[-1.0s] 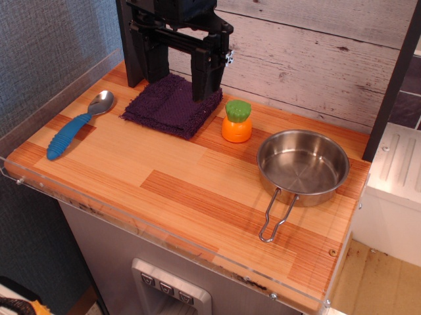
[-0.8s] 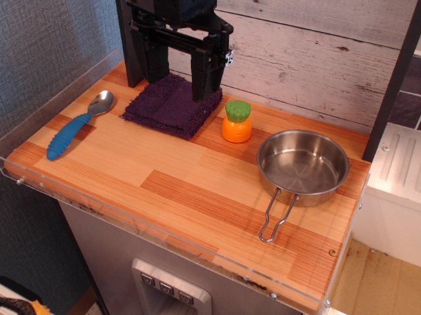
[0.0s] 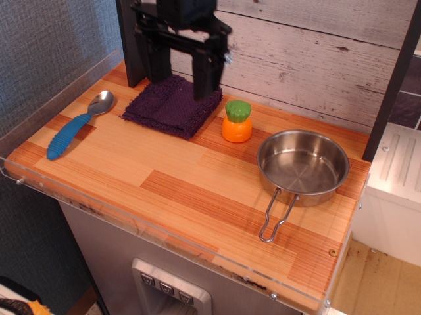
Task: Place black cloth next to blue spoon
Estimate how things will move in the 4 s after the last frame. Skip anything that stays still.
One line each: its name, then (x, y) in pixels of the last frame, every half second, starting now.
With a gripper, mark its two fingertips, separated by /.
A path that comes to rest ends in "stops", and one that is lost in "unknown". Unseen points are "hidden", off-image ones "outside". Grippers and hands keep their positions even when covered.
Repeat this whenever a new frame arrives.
dark purple cloth: (173, 104) (173, 104) (173, 104) (173, 104) (174, 104) (170, 110) (151, 152) (140, 168) (134, 177)
black robot gripper: (160, 80)/(205, 98) (164, 61)/(205, 78) (160, 78)/(197, 93) (157, 90)/(190, 104) (159, 100)/(188, 115) (154, 106)/(185, 121) (133, 144)/(164, 162) (122, 153)/(154, 170) (126, 131)/(160, 151)

